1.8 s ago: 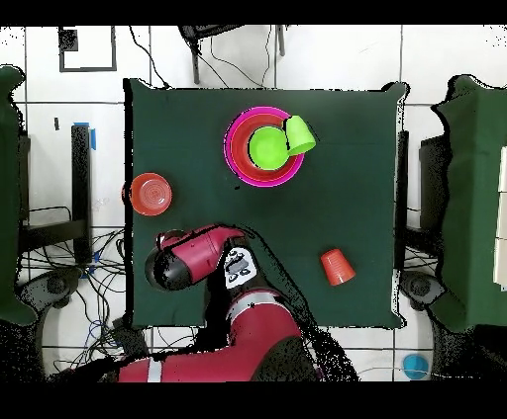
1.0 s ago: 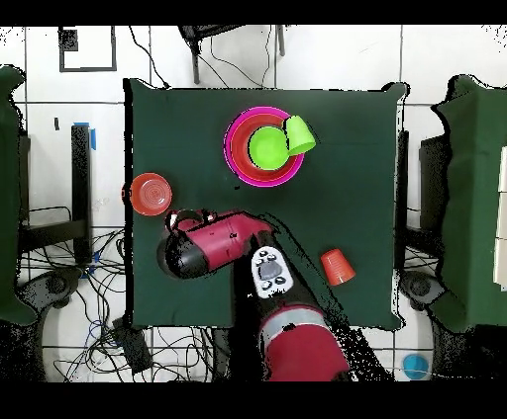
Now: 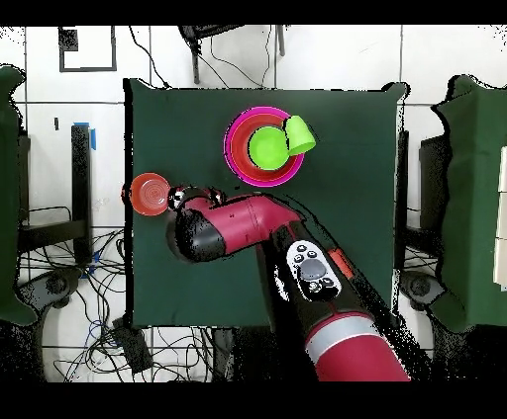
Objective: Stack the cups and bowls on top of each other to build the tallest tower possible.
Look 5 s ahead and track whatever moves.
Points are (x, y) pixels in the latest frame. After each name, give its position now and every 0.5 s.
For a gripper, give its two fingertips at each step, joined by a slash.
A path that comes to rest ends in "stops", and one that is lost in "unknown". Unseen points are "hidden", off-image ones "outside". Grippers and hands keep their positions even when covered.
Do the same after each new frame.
gripper: (186, 184)/(203, 186) (178, 193)/(195, 194) (180, 217)/(197, 218) (189, 233)/(205, 235) (182, 237)/(198, 238) (168, 229)/(185, 229) (142, 200)/(160, 199) (138, 172)/(156, 171) (142, 159)/(160, 160) (154, 154)/(171, 156) (176, 160)/(191, 163)

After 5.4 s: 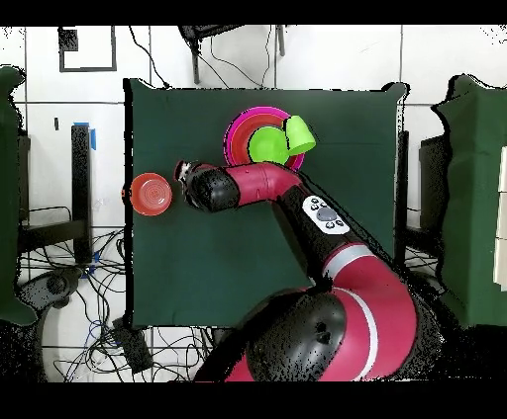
gripper: (184, 166)/(198, 170) (178, 164)/(193, 168) (170, 156)/(186, 159) (162, 159)/(178, 161) (166, 166)/(182, 169) (174, 169)/(189, 172) (168, 170)/(183, 173) (155, 171)/(169, 175) (155, 174)/(169, 178) (161, 177)/(175, 179) (166, 172)/(180, 174)

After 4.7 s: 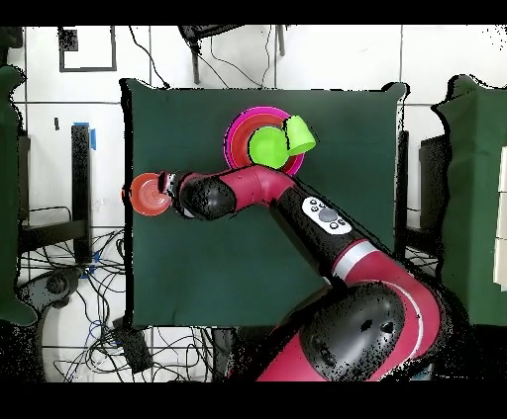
gripper: (164, 176)/(178, 178) (167, 169)/(182, 171) (170, 159)/(184, 162) (169, 165)/(183, 168) (169, 167)/(183, 169) (167, 165)/(182, 167) (163, 164)/(180, 166) (160, 171)/(177, 172) (156, 187)/(173, 187) (153, 200)/(170, 199) (151, 202)/(168, 202)

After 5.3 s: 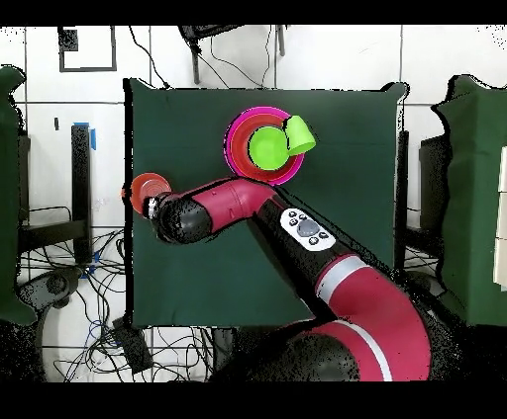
gripper: (155, 202)/(171, 202) (161, 201)/(177, 201) (173, 194)/(188, 195) (174, 188)/(188, 190) (164, 190)/(179, 192) (148, 194)/(163, 195) (137, 196)/(153, 196) (140, 194)/(156, 194) (146, 193)/(161, 193) (151, 190)/(166, 191) (155, 187)/(170, 187)

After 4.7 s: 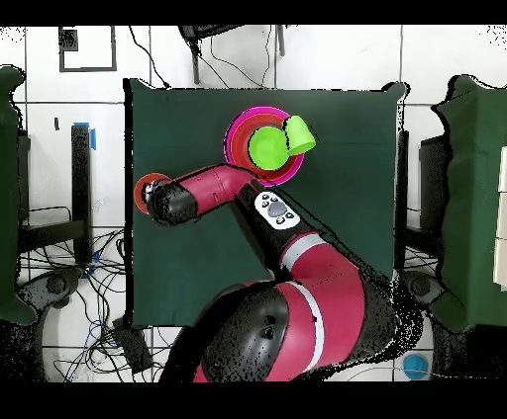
gripper: (153, 188)/(168, 189) (155, 186)/(170, 186) (156, 182)/(171, 183) (157, 174)/(173, 174) (161, 172)/(177, 172) (166, 172)/(181, 172) (171, 171)/(186, 172) (168, 180)/(183, 181) (164, 189)/(178, 191) (168, 188)/(174, 189) (167, 190)/(167, 190)

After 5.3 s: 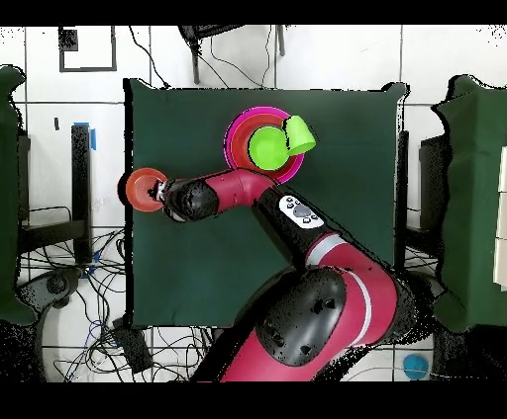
small orange bowl: (148, 190) (150, 180) (152, 170) (158, 164) (179, 165) (198, 166) (225, 167) (243, 169) (247, 172) (246, 177) (246, 179)
gripper: (166, 188)/(166, 188) (168, 180)/(168, 180) (177, 168)/(177, 168) (186, 164)/(186, 164) (213, 167)/(213, 167) (230, 169)/(230, 169) (256, 169)/(256, 169) (276, 171)/(276, 171) (275, 173)/(275, 173) (274, 180)/(274, 180) (272, 177)/(272, 177)

